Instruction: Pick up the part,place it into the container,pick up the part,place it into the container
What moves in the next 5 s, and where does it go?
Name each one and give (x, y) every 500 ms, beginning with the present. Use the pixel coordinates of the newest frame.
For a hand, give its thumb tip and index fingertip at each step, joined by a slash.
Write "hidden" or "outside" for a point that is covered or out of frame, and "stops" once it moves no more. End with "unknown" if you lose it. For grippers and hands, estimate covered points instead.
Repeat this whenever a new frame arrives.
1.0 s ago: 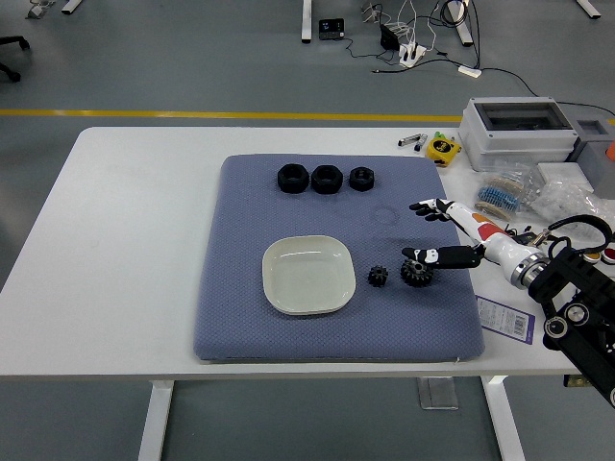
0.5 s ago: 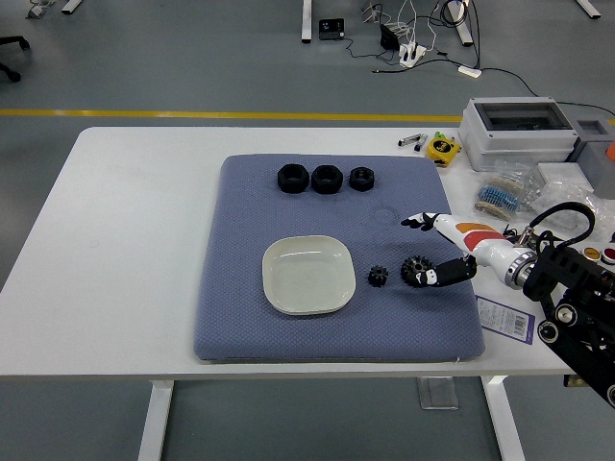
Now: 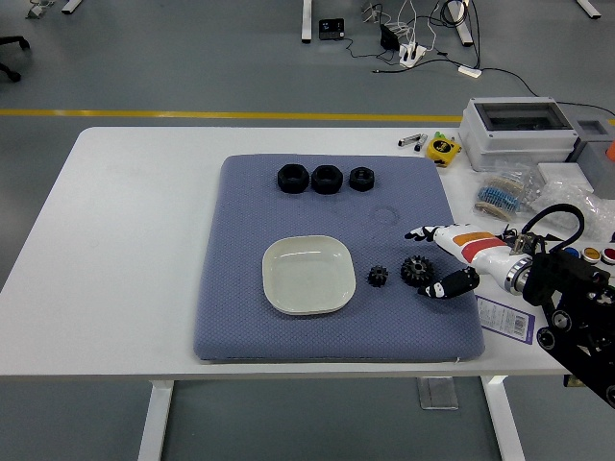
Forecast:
large black gear: (417, 271) (417, 271) (417, 271) (415, 268) (407, 258) (368, 256) (311, 273) (284, 293) (290, 301) stops
white five-fingered robot hand: (419, 291)/(406, 236) (416, 292)/(401, 242) (419, 290)/(408, 252) (419, 286)/(407, 254) (410, 276)/(399, 243) (373, 274)/(360, 240) (318, 290)/(302, 255) (289, 302)/(259, 239) (304, 268)/(283, 192) (361, 262)/(346, 203) (379, 281)/(368, 245)

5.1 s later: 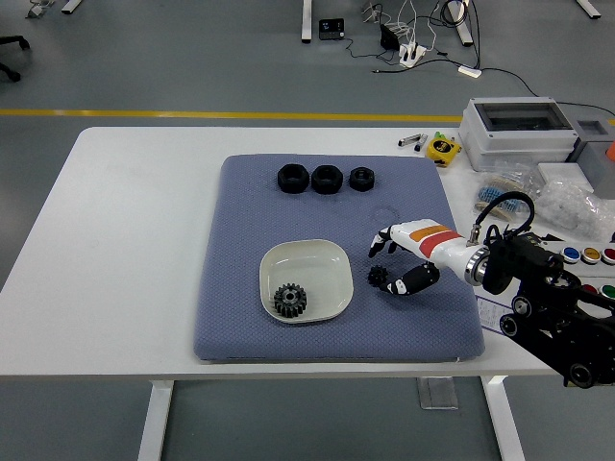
small black gear: (378, 277) (379, 277) (382, 278) (377, 270) (356, 254) (318, 271) (308, 277) (303, 276) stops
white five-fingered robot hand: (381, 286)/(370, 255) (379, 284)/(372, 270) (382, 286)/(374, 273) (377, 280)/(368, 267) (358, 264)/(346, 245) (327, 272)/(309, 232) (333, 263)/(318, 196) (369, 229)/(381, 170) (398, 204)/(420, 162) (400, 212)/(421, 172) (399, 220)/(417, 180)

